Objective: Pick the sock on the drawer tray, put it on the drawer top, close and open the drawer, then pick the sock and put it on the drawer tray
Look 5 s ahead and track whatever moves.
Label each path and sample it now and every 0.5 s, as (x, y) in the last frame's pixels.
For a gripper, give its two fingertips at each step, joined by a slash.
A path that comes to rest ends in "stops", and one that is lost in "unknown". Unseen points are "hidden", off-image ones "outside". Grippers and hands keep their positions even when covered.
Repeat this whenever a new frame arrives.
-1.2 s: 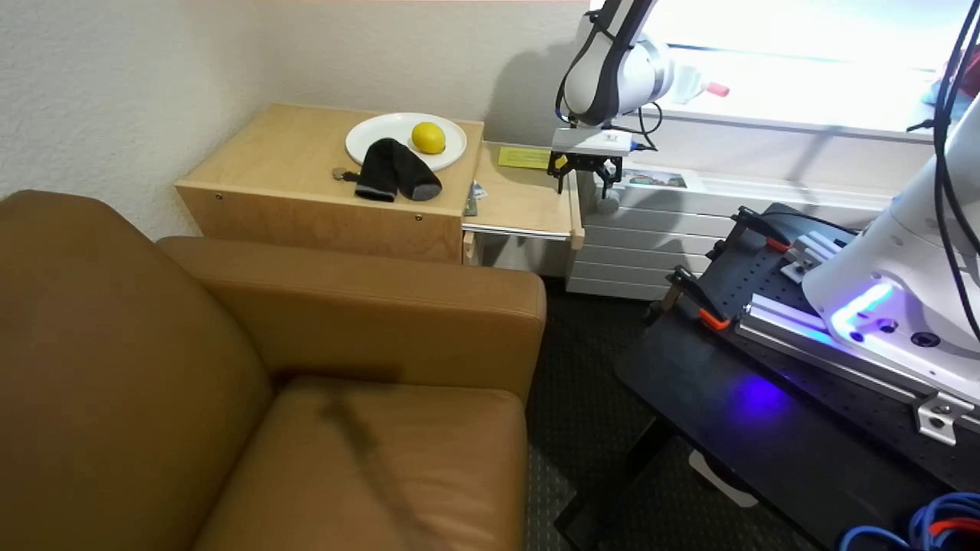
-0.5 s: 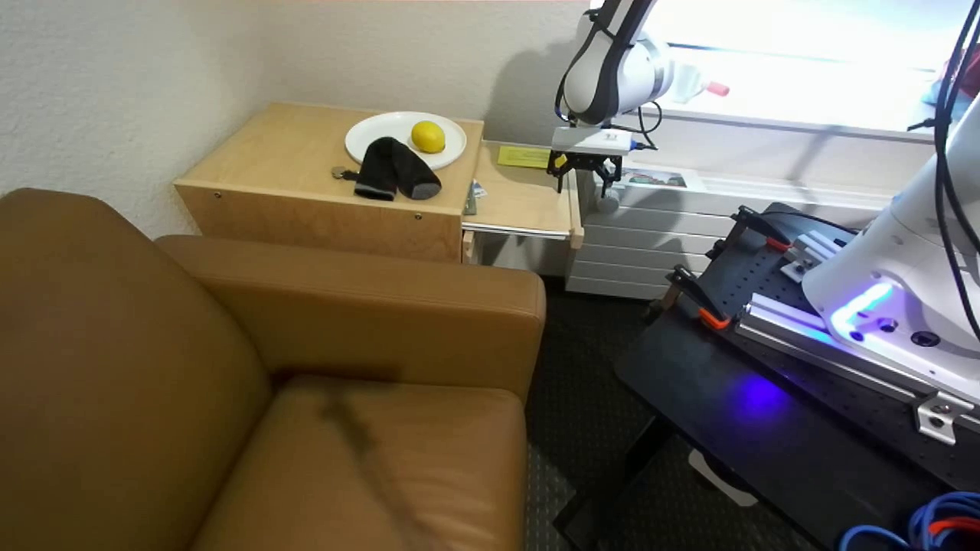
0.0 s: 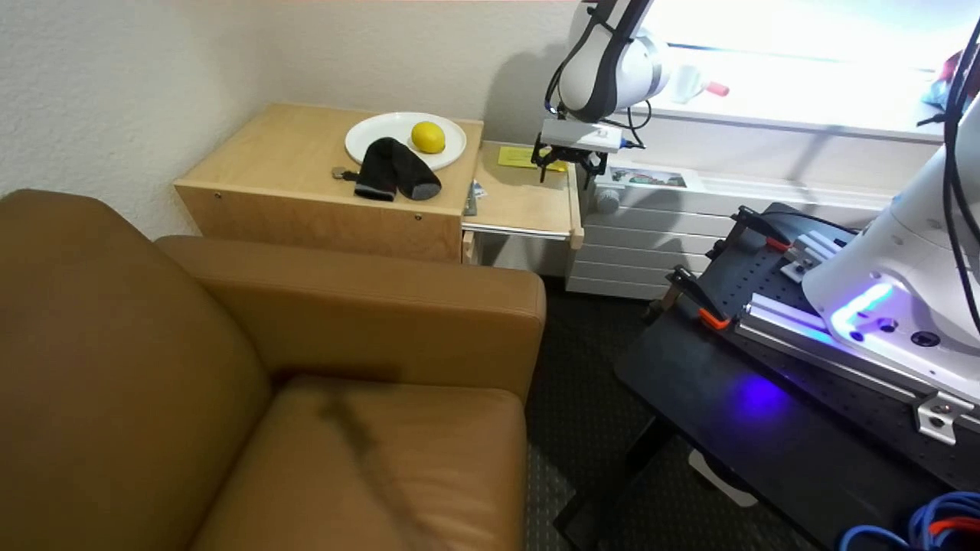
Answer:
gripper: (584, 188)/(545, 182) (580, 200)/(539, 195) (602, 171)/(559, 166) (563, 117)/(517, 118) (542, 90)/(494, 96) (518, 136)/(474, 146) (452, 150)/(403, 153) (446, 148)/(399, 152) (431, 168)/(384, 171) (422, 172)/(384, 174) (412, 179)/(399, 179)

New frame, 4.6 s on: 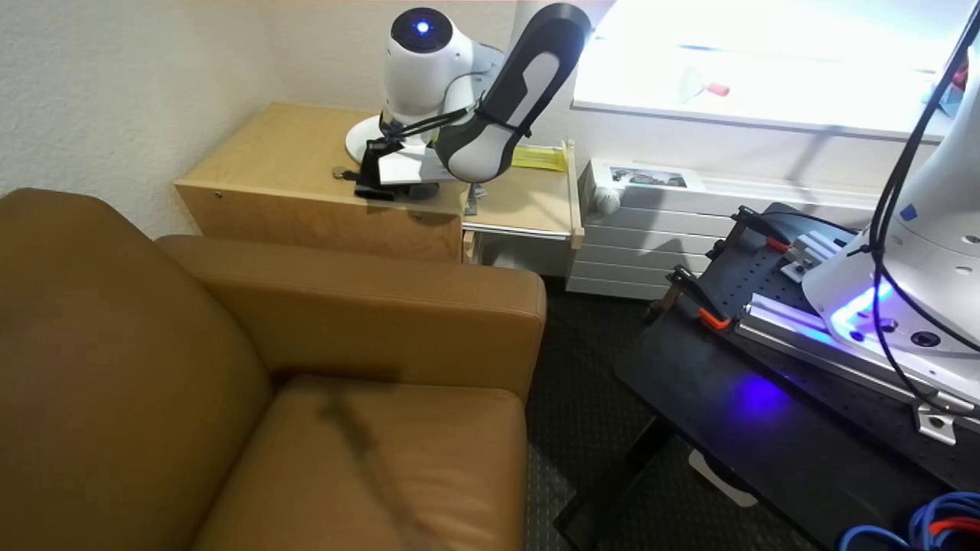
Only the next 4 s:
black sock with grey toe: (397, 170) (397, 171) (415, 161) (502, 142) (551, 142) (537, 154) (522, 165) (521, 187) (525, 185)
gripper: (419, 174)/(386, 175) (412, 180)/(402, 181) (442, 143)/(441, 143) (520, 92)/(519, 92) (570, 99)/(569, 99) (545, 150)/(544, 150) (538, 149)/(538, 149) (533, 195)/(531, 194) (549, 181)/(526, 171)

